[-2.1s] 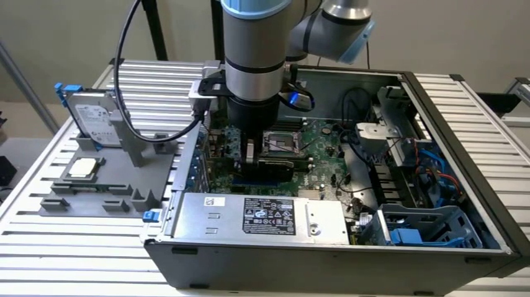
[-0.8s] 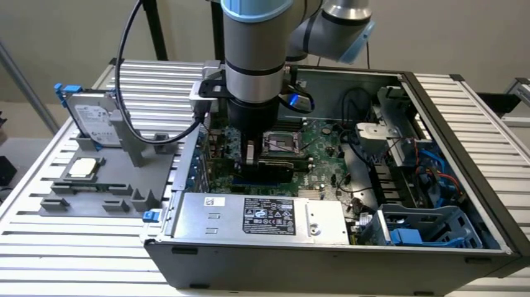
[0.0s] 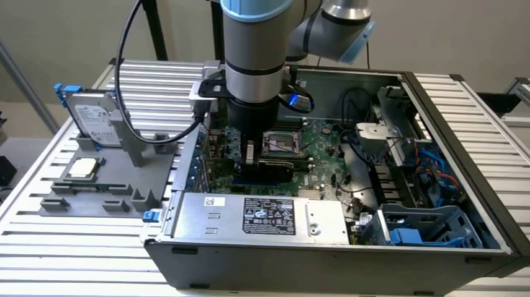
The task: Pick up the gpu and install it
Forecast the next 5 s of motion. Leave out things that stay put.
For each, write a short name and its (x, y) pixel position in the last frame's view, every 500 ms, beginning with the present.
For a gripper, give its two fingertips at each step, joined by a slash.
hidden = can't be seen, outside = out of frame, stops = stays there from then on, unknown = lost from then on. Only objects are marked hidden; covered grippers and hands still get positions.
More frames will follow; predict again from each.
gripper: (251, 171)/(251, 171) (251, 171)/(251, 171) (251, 171)/(251, 171) (251, 171)/(251, 171) (251, 171)/(251, 171) (251, 171)/(251, 171) (251, 171)/(251, 171) (251, 172)/(251, 172) (251, 172)/(251, 172) (252, 151)/(250, 187) (252, 148)/(250, 185)

